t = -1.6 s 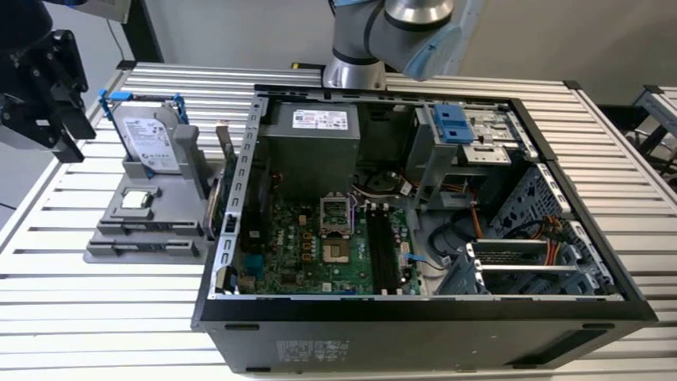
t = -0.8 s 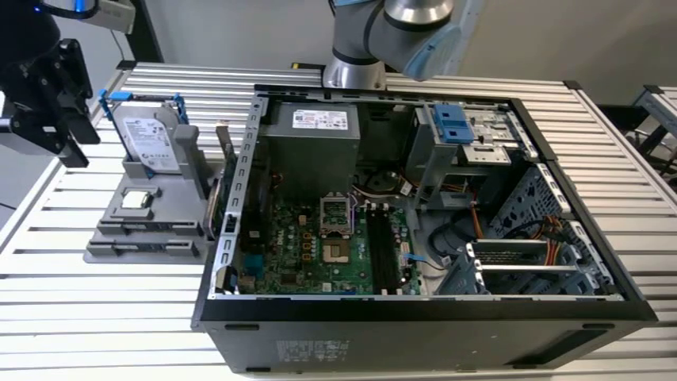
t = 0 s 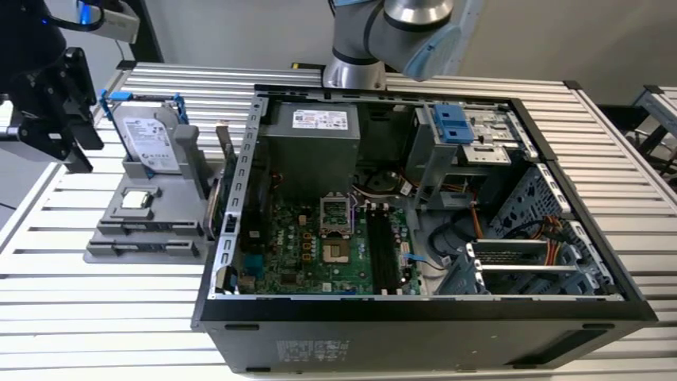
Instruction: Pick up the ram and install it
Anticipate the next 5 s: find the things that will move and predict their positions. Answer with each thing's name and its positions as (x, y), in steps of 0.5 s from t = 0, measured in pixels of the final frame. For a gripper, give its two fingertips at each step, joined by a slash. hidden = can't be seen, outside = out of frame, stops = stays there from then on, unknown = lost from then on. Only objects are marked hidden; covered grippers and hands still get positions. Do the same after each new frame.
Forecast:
gripper: (96, 123)/(67, 180) (98, 127)/(70, 183) (101, 130)/(74, 186) (105, 133)/(79, 190) (109, 137)/(84, 193) (111, 140)/(87, 196) (113, 143)/(88, 199) (114, 145)/(91, 201) (116, 148)/(93, 204) (118, 152)/(95, 207) (120, 155)/(97, 210)

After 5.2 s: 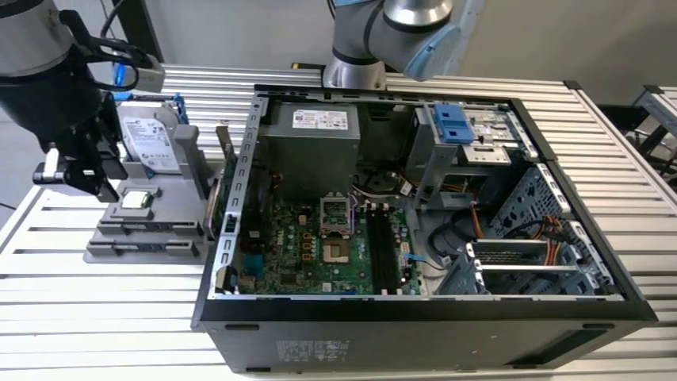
gripper: (120, 156)/(98, 211) (122, 159)/(100, 214) (124, 163)/(103, 218) (126, 168)/(105, 223) (127, 174)/(107, 229) (129, 179)/(109, 235) (131, 184)/(111, 239) (133, 188)/(114, 243) (136, 193)/(117, 248) (138, 197)/(119, 251) (140, 200)/(121, 254)

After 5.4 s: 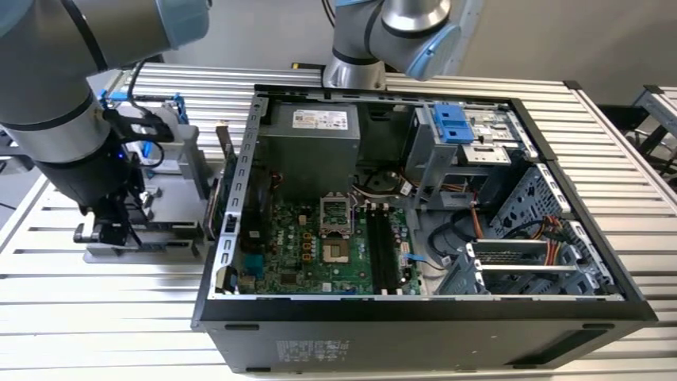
gripper: (141, 203)/(123, 257) (143, 206)/(125, 260) (144, 209)/(127, 263) (146, 211)/(128, 265) (147, 214)/(129, 267) (147, 215)/(130, 268) (147, 215)/(130, 268) (147, 215)/(130, 268) (147, 215)/(130, 268) (142, 245)/(142, 245) (142, 245)/(142, 245)

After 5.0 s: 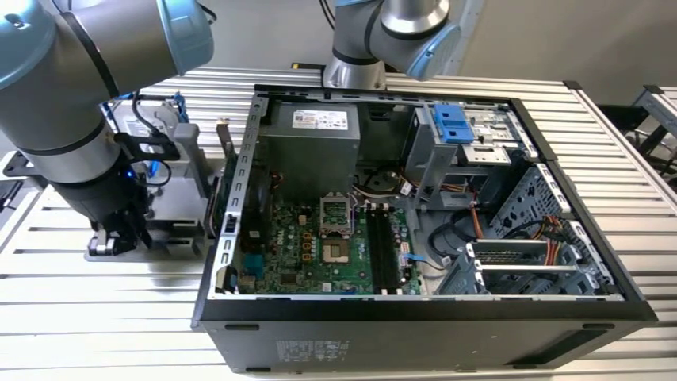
RAM stick: (143, 246) (143, 246) (143, 246) (143, 246) (141, 243) (138, 239) (135, 235) (133, 232) (131, 228) (128, 225) (125, 221)
gripper: (142, 245)/(142, 245) (142, 245)/(142, 245) (142, 245)/(142, 245) (142, 245)/(142, 245) (140, 241)/(140, 241) (137, 238)/(137, 238) (135, 234)/(135, 234) (133, 231)/(133, 231) (131, 228)/(131, 228) (129, 224)/(129, 224) (126, 219)/(126, 219)

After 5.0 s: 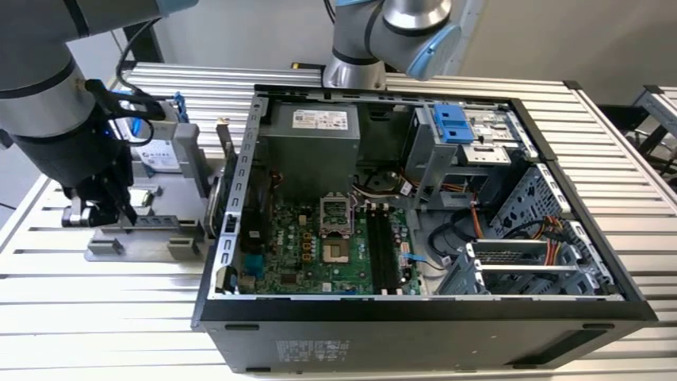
RAM stick: (125, 221) (122, 217) (119, 212) (116, 207) (113, 202) (110, 197) (107, 192) (102, 185) (97, 179) (92, 173) (90, 170)
gripper: (126, 219)/(126, 219) (123, 215)/(123, 215) (120, 210)/(120, 210) (117, 206)/(117, 206) (114, 201)/(114, 201) (110, 195)/(110, 195) (106, 189)/(106, 189) (102, 182)/(102, 182) (98, 176)/(98, 176) (94, 170)/(94, 170) (92, 165)/(92, 165)

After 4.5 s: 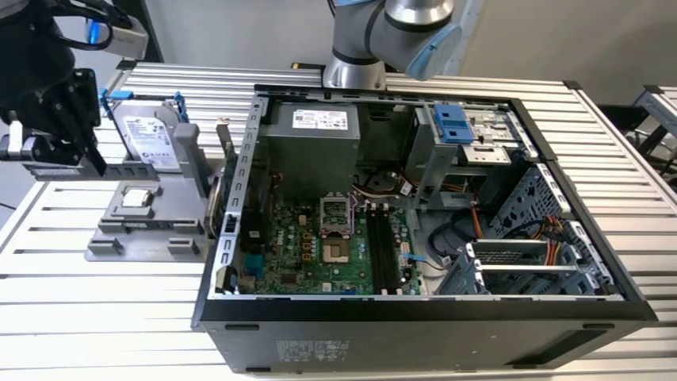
RAM stick: (92, 173) (90, 170) (88, 167) (86, 164) (85, 162) (89, 161) (92, 160) (96, 159) (99, 159) (102, 158) (106, 158)
gripper: (94, 170)/(94, 170) (92, 165)/(92, 165) (89, 161)/(89, 161) (89, 161)/(89, 161) (87, 158)/(87, 158) (85, 156)/(85, 156) (89, 155)/(89, 155) (98, 156)/(98, 156) (104, 156)/(104, 156) (109, 156)/(109, 156) (112, 156)/(112, 156)

